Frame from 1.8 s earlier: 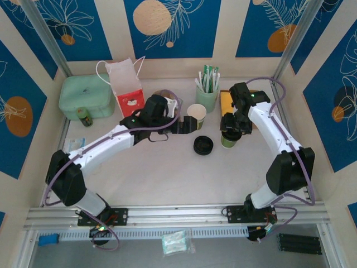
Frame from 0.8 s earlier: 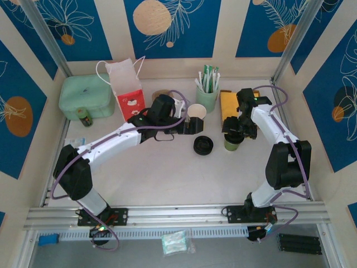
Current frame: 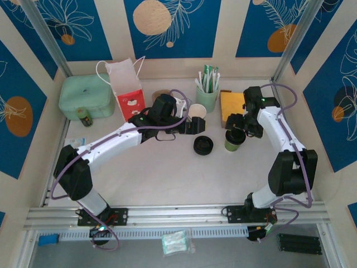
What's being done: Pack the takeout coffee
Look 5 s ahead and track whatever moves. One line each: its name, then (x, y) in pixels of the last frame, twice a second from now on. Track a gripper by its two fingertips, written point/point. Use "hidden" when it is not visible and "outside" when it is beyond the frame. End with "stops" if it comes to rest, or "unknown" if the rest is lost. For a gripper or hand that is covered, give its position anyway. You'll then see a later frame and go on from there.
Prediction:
robot's left gripper: (191, 127)/(206, 127) (188, 127)/(204, 127) (175, 115)/(192, 116) (148, 121)/(166, 118) (140, 129)/(157, 125) (143, 130)/(159, 126) (144, 128)/(160, 124) (142, 128)/(158, 123) stops
robot's right gripper: (231, 130)/(251, 135) (227, 117)/(246, 122) (199, 113)/(215, 116) (177, 126)/(189, 131) (171, 127)/(176, 132) (169, 124)/(174, 128) (167, 118)/(173, 122) (166, 124)/(172, 127) (168, 122)/(173, 125) stops

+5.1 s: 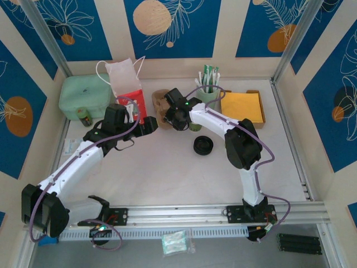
brown pulp cup carrier: (165, 108) (164, 107) (161, 106) (163, 105) (168, 105) (171, 106) (171, 111) (172, 128) (178, 147) (185, 156) (185, 156)
robot's right gripper: (169, 121)/(174, 125) (171, 121)/(174, 123) (172, 120)/(173, 121) (173, 117)/(173, 117) (175, 114)/(175, 114) (176, 109)/(176, 109) (177, 112)/(177, 112) (177, 140)/(177, 140) (185, 169)/(186, 169) (188, 172)/(197, 179) (193, 148)/(205, 153)

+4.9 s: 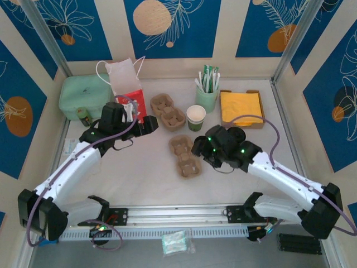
brown pulp cup carrier: (185, 156) (185, 156) (185, 156) (185, 156) (185, 156) (185, 156) (185, 155) (184, 151) (184, 147) (187, 145) (190, 146)
robot's left gripper: (142, 128)/(157, 123) (138, 129)/(153, 125) (137, 134)/(152, 130) (137, 134)/(152, 130) (137, 134)/(152, 130) (137, 134)/(152, 130) (137, 134)/(152, 130) (134, 126)/(150, 123) (124, 86)/(145, 86) (127, 73)/(148, 76) (133, 85)/(152, 90)
robot's right gripper: (195, 151)/(205, 157) (181, 150)/(195, 149) (182, 155)/(193, 153) (181, 155)/(191, 153) (181, 155)/(191, 153) (182, 156)/(190, 154) (183, 156)/(189, 154) (182, 150)/(187, 149) (181, 145)/(186, 144) (185, 144)/(190, 143) (189, 145)/(195, 145)

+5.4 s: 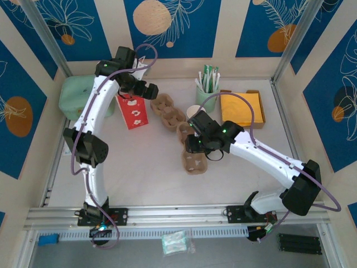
brown pulp cup carrier: (192, 147) (192, 147) (193, 146) (193, 145) (194, 143) (196, 138) (198, 137) (200, 135) (194, 129) (176, 114) (158, 100)
red and white paper bag: (128, 94) (131, 104) (137, 120) (144, 130) (145, 133) (146, 133) (149, 136) (152, 138) stops
robot's left gripper: (136, 91)/(154, 95) (138, 105)/(155, 109) (146, 125)/(162, 130) (153, 128)/(169, 133) (150, 118)/(166, 123) (146, 117)/(164, 123) (157, 132)/(174, 139) (170, 141)/(186, 149) (166, 121)/(183, 131) (115, 107)/(139, 110) (112, 112)/(130, 109)
robot's right gripper: (190, 146)/(195, 146) (190, 146)/(195, 145) (190, 145)/(196, 144) (191, 145)/(196, 144) (192, 141)/(198, 140) (193, 137)/(199, 137) (198, 137)/(203, 137) (199, 136)/(204, 136) (201, 127)/(206, 127) (188, 109)/(193, 108) (158, 98)/(164, 96)

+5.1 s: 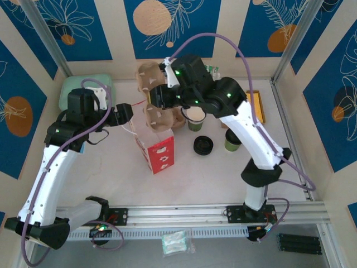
brown pulp cup carrier: (155, 97) (151, 103) (147, 109) (145, 114) (146, 117) (146, 117) (147, 120) (147, 124) (147, 128) (148, 132) (149, 134)
red and white paper bag: (152, 139) (152, 139) (151, 139) (151, 140) (151, 141) (151, 141) (151, 141) (151, 143) (151, 144) (152, 145) (152, 147)
robot's left gripper: (114, 112)/(130, 109) (121, 115)/(126, 115) (123, 117)/(124, 117) (123, 119)/(123, 118) (122, 121)/(123, 121) (120, 122)/(121, 122) stops
robot's right gripper: (152, 96)/(158, 95) (144, 104)/(150, 103) (143, 108)/(148, 107) (143, 112)/(148, 111) (143, 116)/(149, 114) (145, 116)/(150, 114) (145, 119)/(150, 117) (147, 123)/(152, 121) (147, 128)/(152, 126) (148, 132)/(152, 129) (150, 134)/(154, 132)

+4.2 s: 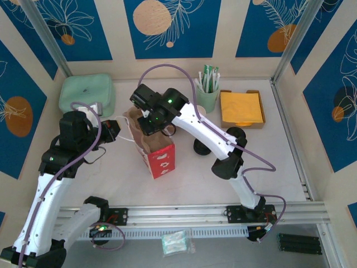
brown pulp cup carrier: (147, 130) (148, 133) (150, 135) (151, 137) (152, 137) (151, 138) (151, 137) (153, 132) (154, 129) (152, 132) (150, 134)
robot's right gripper: (148, 130)/(152, 128) (149, 132)/(153, 130) (149, 137)/(154, 134) (149, 139)/(154, 137) (151, 139)/(156, 137) (150, 136)/(155, 134) (149, 136)/(154, 133) (151, 131)/(156, 128) (152, 129)/(156, 127) (148, 133)/(152, 130) (146, 130)/(151, 127)

